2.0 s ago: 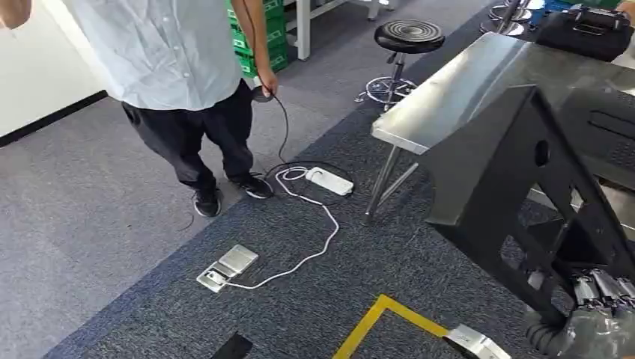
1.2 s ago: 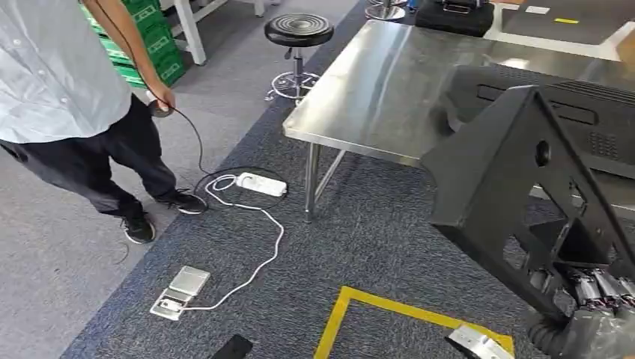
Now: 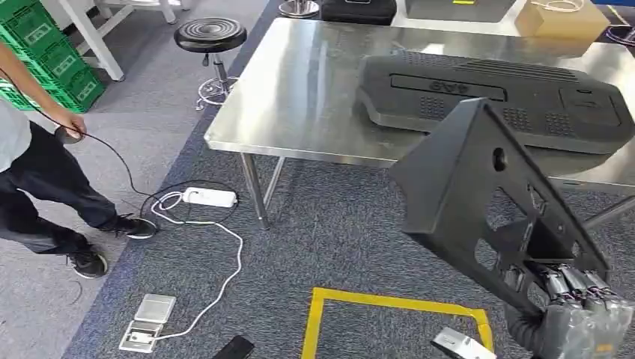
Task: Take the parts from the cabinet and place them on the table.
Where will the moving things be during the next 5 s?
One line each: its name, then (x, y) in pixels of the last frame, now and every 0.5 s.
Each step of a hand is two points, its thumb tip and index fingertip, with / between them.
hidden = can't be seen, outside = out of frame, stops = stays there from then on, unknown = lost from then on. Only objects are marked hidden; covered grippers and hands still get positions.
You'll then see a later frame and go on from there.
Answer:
black plastic trim panel: (496, 210) (475, 218) (479, 217) (483, 218) (492, 219) (500, 220) (508, 220) (569, 213) (608, 207) (610, 206) (501, 188)
right robot hand: (512, 277)/(546, 273) (500, 285)/(528, 276) (501, 284)/(533, 277) (504, 285)/(536, 278) (510, 285)/(541, 280) (515, 285)/(546, 282) (520, 286)/(551, 285) (573, 281)/(602, 281) (610, 278)/(634, 278) (615, 278)/(634, 278) (528, 242)/(546, 228)
human hand: (73, 135)/(81, 137) (58, 144)/(66, 145) (24, 163)/(32, 164) (6, 175)/(14, 176) outside outside outside outside outside outside outside

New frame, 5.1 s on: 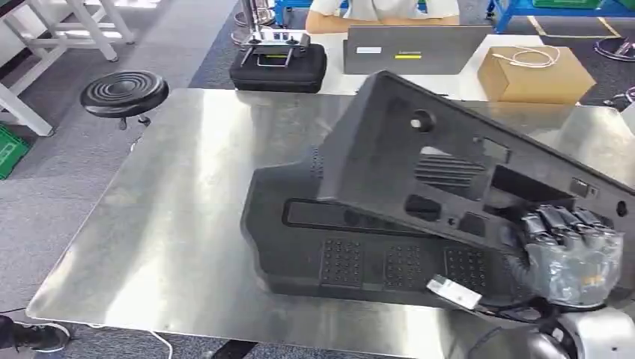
black plastic trim panel: (474, 183) (421, 185) (425, 181) (443, 171) (461, 162) (483, 158) (505, 164) (513, 173) (510, 181) stops
right robot hand: (506, 233)/(524, 215) (443, 227)/(454, 209) (443, 216)/(453, 199) (451, 204)/(461, 188) (459, 192)/(469, 177) (472, 183)/(480, 170) (489, 183)/(494, 169) (494, 191)/(497, 177) (502, 194)/(503, 178) (521, 212)/(503, 162) (541, 215)/(534, 170)

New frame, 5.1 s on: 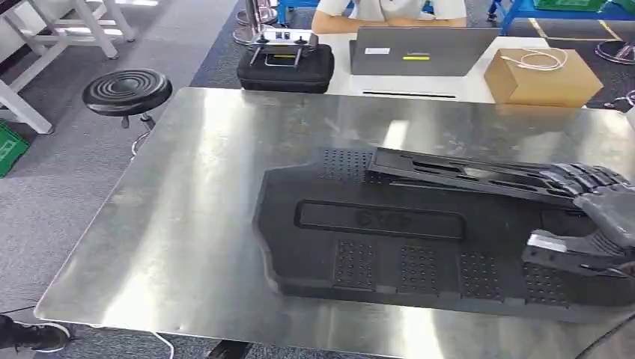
black plastic trim panel: (509, 178) (508, 178) (508, 178) (509, 178) (509, 181) (511, 172) (509, 158) (511, 140) (517, 121) (513, 100) (520, 76)
right robot hand: (545, 215)/(541, 172) (546, 228)/(608, 187) (558, 229)/(634, 198) (589, 239)/(634, 223) (607, 245)/(634, 238) (613, 246)/(634, 241) (620, 249)/(634, 245) (626, 250)/(634, 248) (626, 248)/(634, 248) (625, 245)/(634, 245) (618, 242)/(634, 239)
human hand: outside outside outside outside outside outside outside outside outside (10, 186)/(16, 182) (35, 154)/(45, 154)

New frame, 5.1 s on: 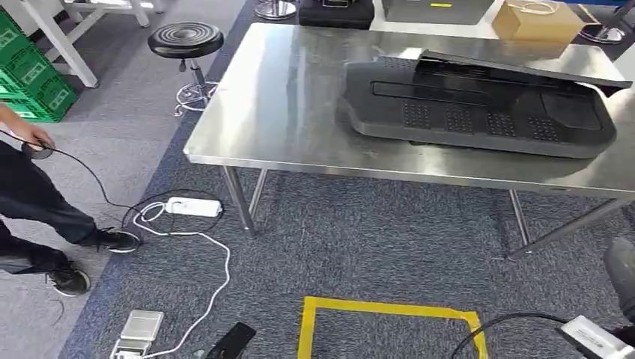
black plastic trim panel: (522, 71) (514, 57) (504, 37) (493, 23) (487, 14) (476, 6) (466, 1) hidden hidden hidden hidden
right robot hand: (616, 241)/(634, 238) (618, 238)/(634, 238) (611, 238)/(634, 238) (620, 260)/(634, 262) (630, 284)/(634, 288) (629, 284)/(634, 288) (628, 283)/(634, 288) (625, 284)/(634, 288) stops
human hand: (40, 148)/(51, 149) (64, 130)/(73, 131) (75, 112)/(85, 113) (79, 96)/(88, 97) (95, 81)/(104, 81) (103, 68)/(112, 68) (113, 56)/(122, 55) (80, 61)/(89, 60) (52, 60)/(61, 59) outside outside

